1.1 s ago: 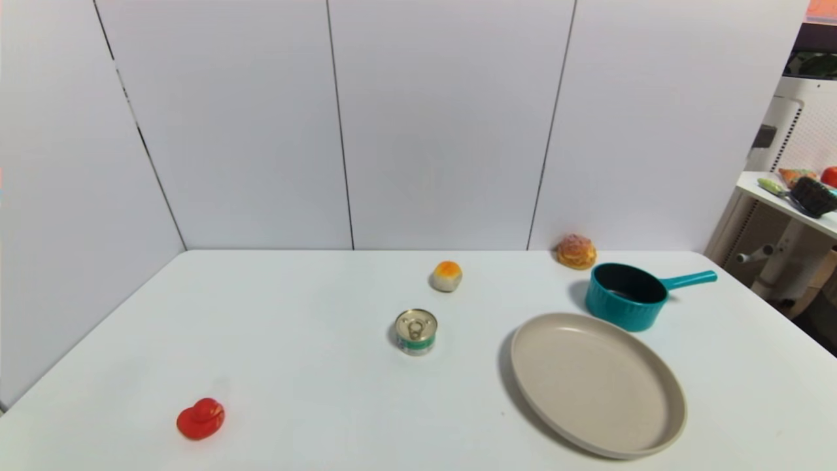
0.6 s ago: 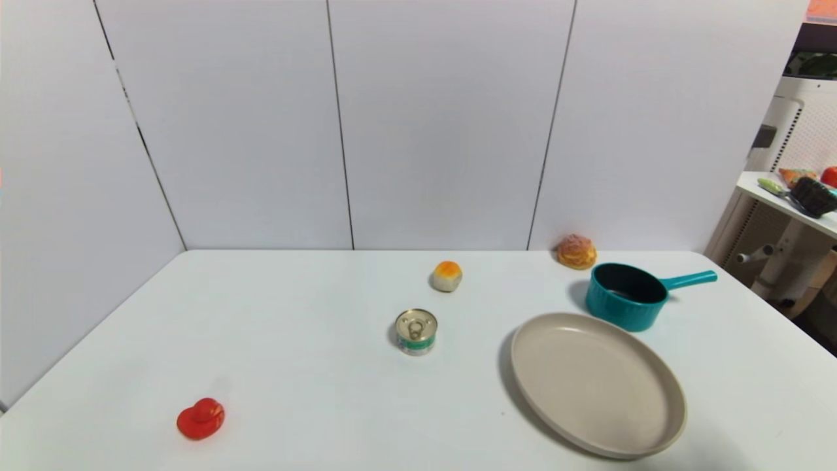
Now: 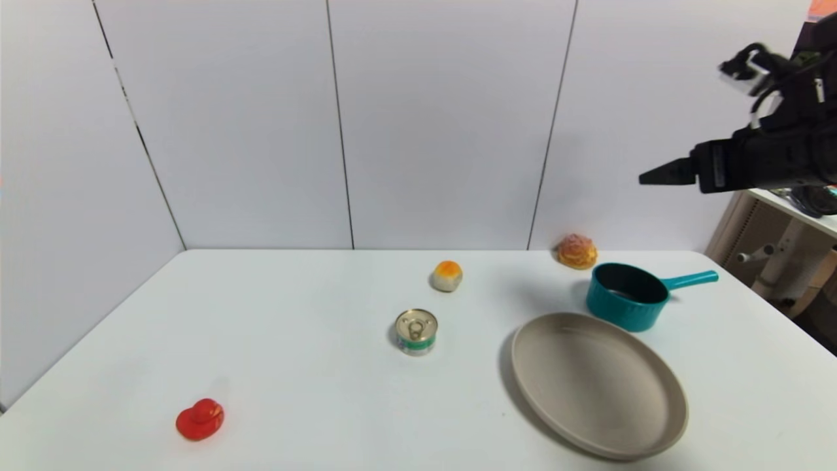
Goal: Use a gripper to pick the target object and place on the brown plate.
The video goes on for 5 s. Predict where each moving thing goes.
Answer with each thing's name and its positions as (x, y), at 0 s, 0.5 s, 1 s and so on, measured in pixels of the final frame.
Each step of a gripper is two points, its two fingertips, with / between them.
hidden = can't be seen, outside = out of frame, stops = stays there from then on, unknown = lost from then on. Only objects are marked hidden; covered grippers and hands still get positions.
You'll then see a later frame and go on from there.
teal saucepan: (632, 296) (632, 296) (633, 296) (634, 295) (646, 278) (658, 261) (670, 263) (661, 296) (634, 332) (616, 356) (618, 358)
black robot gripper: (640, 179)/(671, 174) (615, 217)/(650, 212) (590, 255)/(629, 250) (568, 290)/(610, 284) (587, 276)/(614, 272) (606, 262)/(618, 259) (620, 271)/(628, 267) (612, 313)/(620, 307) (592, 352)/(600, 345) (576, 376)/(586, 360) (605, 353)/(634, 320)

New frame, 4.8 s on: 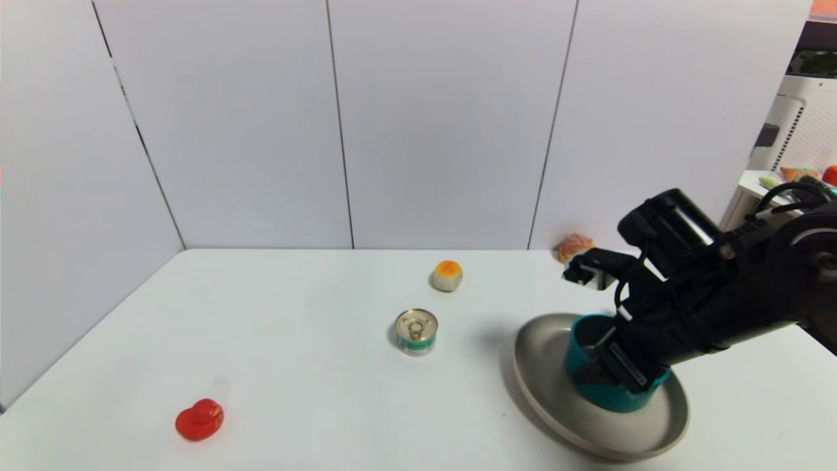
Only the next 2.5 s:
black robot gripper: (572, 379)/(586, 349) (655, 314)/(706, 277) (755, 435)/(781, 393) outside outside outside

